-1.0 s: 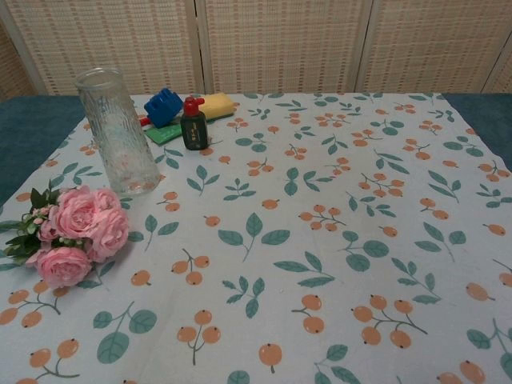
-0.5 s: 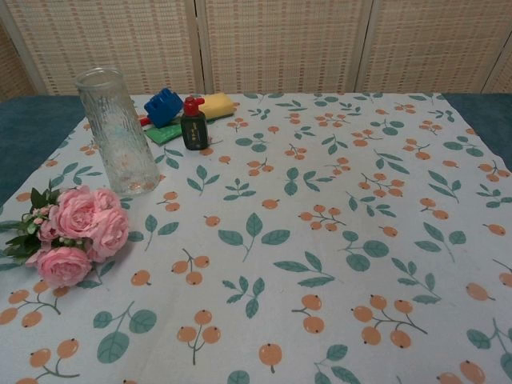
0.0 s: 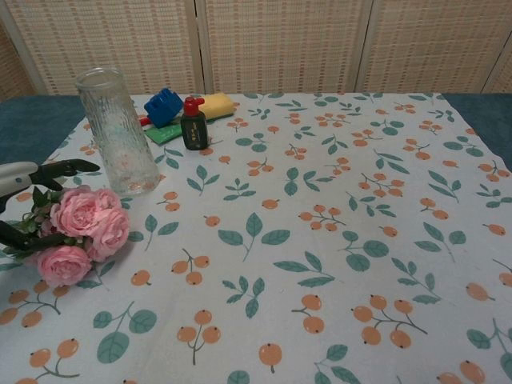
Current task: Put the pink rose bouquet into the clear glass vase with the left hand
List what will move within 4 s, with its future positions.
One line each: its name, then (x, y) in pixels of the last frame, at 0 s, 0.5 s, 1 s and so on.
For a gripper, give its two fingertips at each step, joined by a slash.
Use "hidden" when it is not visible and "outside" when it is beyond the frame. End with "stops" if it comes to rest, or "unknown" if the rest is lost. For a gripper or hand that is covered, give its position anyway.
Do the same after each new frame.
pink rose bouquet: (68, 235) (66, 241) (64, 227) (30, 76) (73, 12) (85, 11) (86, 32) (86, 48) (76, 46)
left gripper: (99, 168)/(66, 238) (114, 193)/(80, 253) (101, 190)/(85, 226) outside outside outside outside (96, 19)/(88, 42) (86, 19)/(72, 78)

